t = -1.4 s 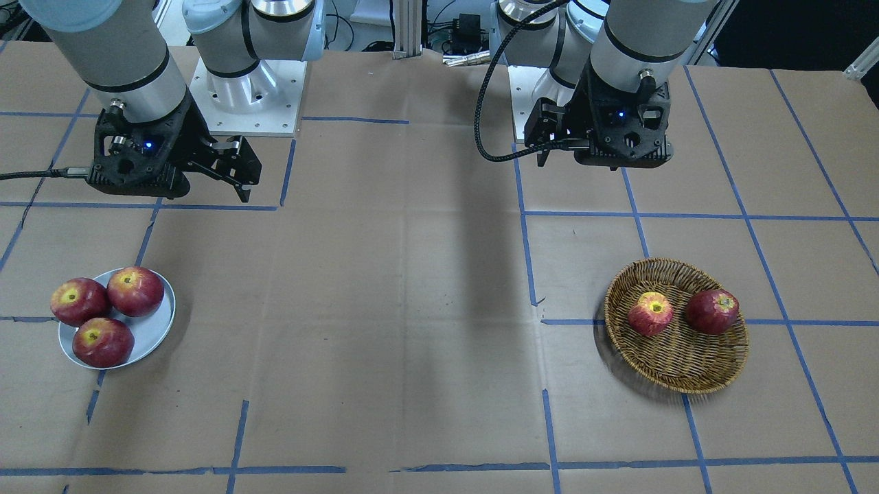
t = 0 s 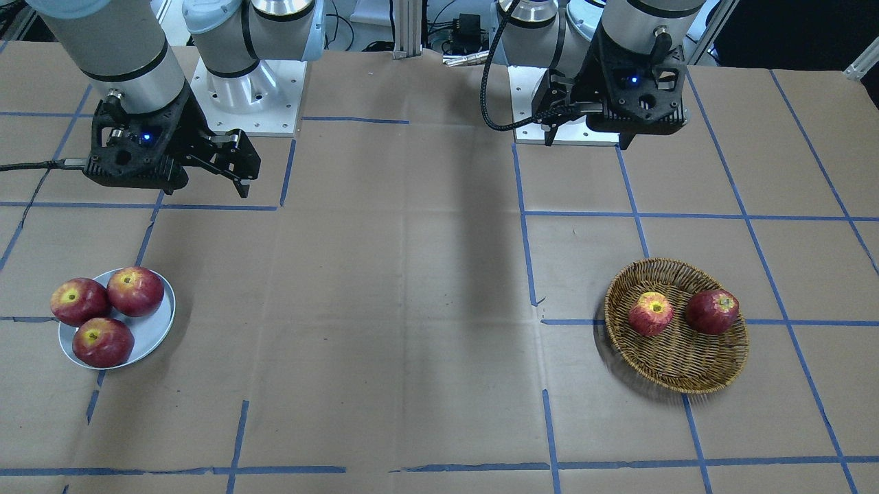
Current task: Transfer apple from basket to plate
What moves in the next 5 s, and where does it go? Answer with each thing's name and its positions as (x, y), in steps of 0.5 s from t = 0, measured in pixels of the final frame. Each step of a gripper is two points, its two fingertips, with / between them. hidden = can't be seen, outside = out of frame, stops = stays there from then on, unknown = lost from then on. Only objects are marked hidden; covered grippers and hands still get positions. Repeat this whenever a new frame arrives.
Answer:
red-yellow apple: (651, 314) (651, 314) (651, 314) (651, 314) (651, 314) (651, 314) (651, 314) (651, 314) (651, 314) (652, 314) (629, 308)
robot's left gripper: (618, 146)/(550, 142) (662, 148)/(594, 150) (696, 195)/(632, 194) (696, 242)/(635, 233) (693, 287)/(637, 268) (696, 318)/(645, 294) (682, 319)/(635, 297) (670, 315)/(624, 293) (667, 321)/(623, 299) (666, 323)/(632, 307) (668, 325)/(639, 313)

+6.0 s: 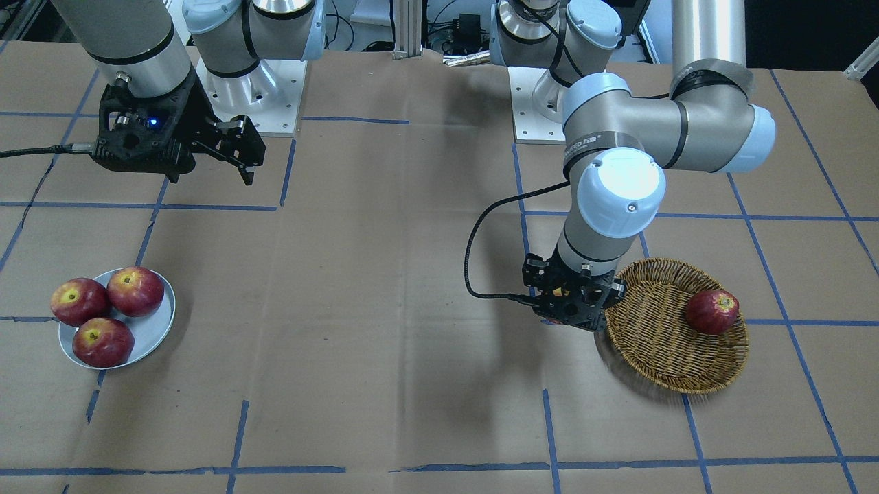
red-yellow apple: (573, 294) (500, 294) (446, 296) (426, 301) (407, 305) stops
robot's left gripper: (574, 305)/(543, 295) (504, 301)/(474, 293) (454, 305)/(425, 296) (428, 313)/(400, 303) (420, 309)/(393, 300) (420, 309)/(394, 299) (424, 312)/(390, 300) (428, 316)/(383, 299) (428, 316)/(382, 299) (431, 318)/(383, 300) (461, 303)/(405, 286)

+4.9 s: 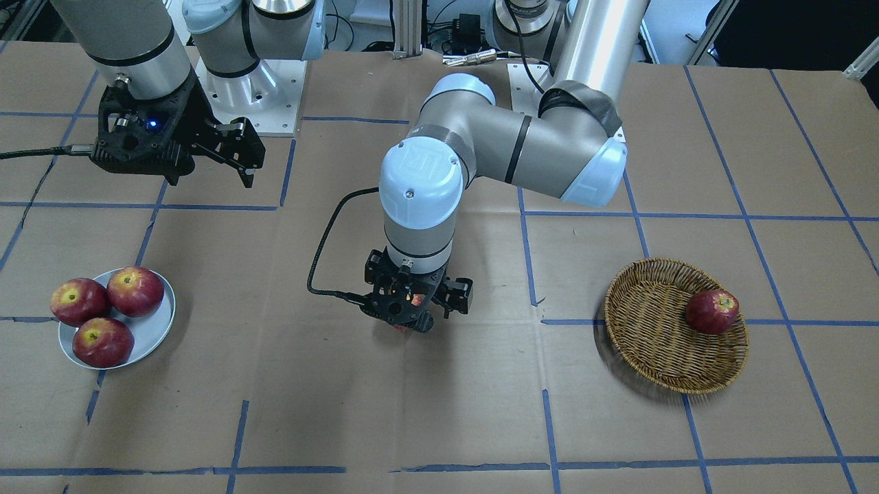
robot's left gripper: (446, 312)/(393, 294) (521, 262)/(458, 249) (587, 220)/(519, 211) (602, 208)/(538, 202) (606, 201)/(542, 196) stops
robot's right gripper: (248, 182)/(180, 179) (247, 182)/(180, 179) (248, 185)/(180, 182) (302, 210)/(236, 207) (404, 274)/(344, 270) (426, 296)/(372, 293) (424, 307)/(374, 305) (423, 312)/(376, 311) (422, 317)/(381, 318) (418, 320)/(388, 321) (376, 301)/(342, 301)

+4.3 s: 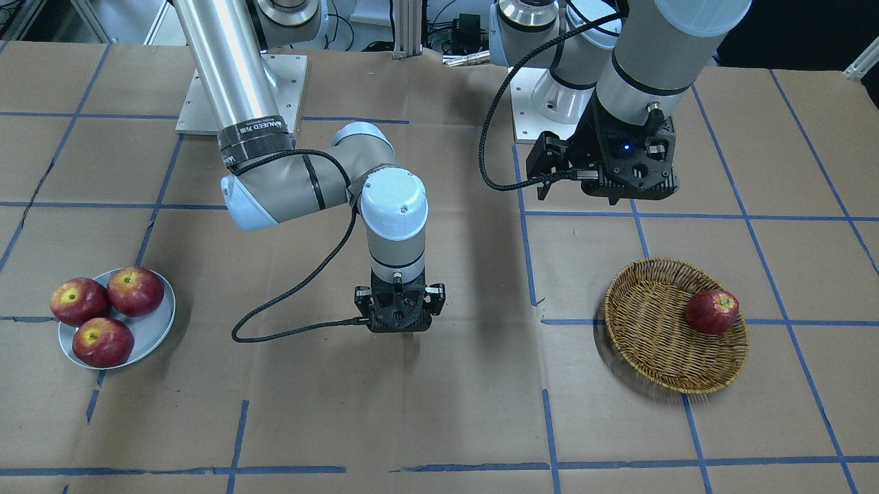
red-yellow apple: hidden hidden hidden (121, 294) (76, 291) (77, 293) (87, 296) stops
robot's right gripper: (417, 320)/(386, 321) (406, 308)/(373, 309) (280, 298)/(243, 298) (107, 297)/(67, 299) (91, 297)/(56, 298) (104, 304)/(70, 305) (105, 306)/(70, 307) (79, 307)/(12, 309) (109, 259)/(36, 260) (240, 187)/(170, 187) (255, 176)/(185, 177)

